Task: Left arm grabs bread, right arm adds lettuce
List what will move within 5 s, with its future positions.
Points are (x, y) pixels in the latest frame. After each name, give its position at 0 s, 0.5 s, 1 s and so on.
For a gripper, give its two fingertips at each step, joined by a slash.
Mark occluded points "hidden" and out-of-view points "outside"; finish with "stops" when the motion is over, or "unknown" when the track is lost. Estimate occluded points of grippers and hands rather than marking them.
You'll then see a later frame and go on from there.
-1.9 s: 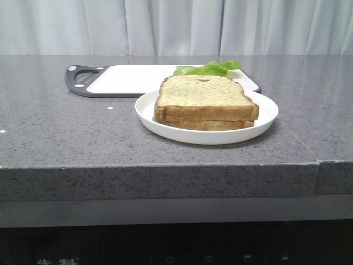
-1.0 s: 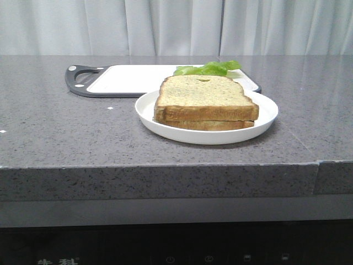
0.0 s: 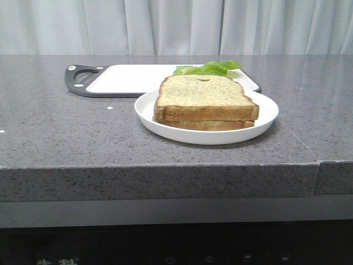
slice of toast bread: (205, 98) (206, 98) (208, 98) (208, 97) (170, 47) (131, 15) (90, 10) (49, 4) (24, 1) (24, 2) (22, 3)
green lettuce leaf: (207, 71) (207, 71) (207, 71) (207, 71) (207, 71) (208, 71) (208, 69) (209, 68) (209, 71) (208, 82) (208, 92)
right gripper: outside outside outside outside outside outside outside outside (221, 67)/(227, 70) (225, 76)/(232, 81) (224, 66)/(232, 73)

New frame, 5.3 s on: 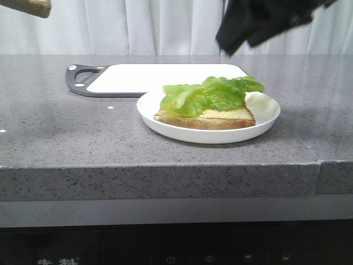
slice of toast bread: (21, 4) (113, 7) (197, 50) (216, 80) stops

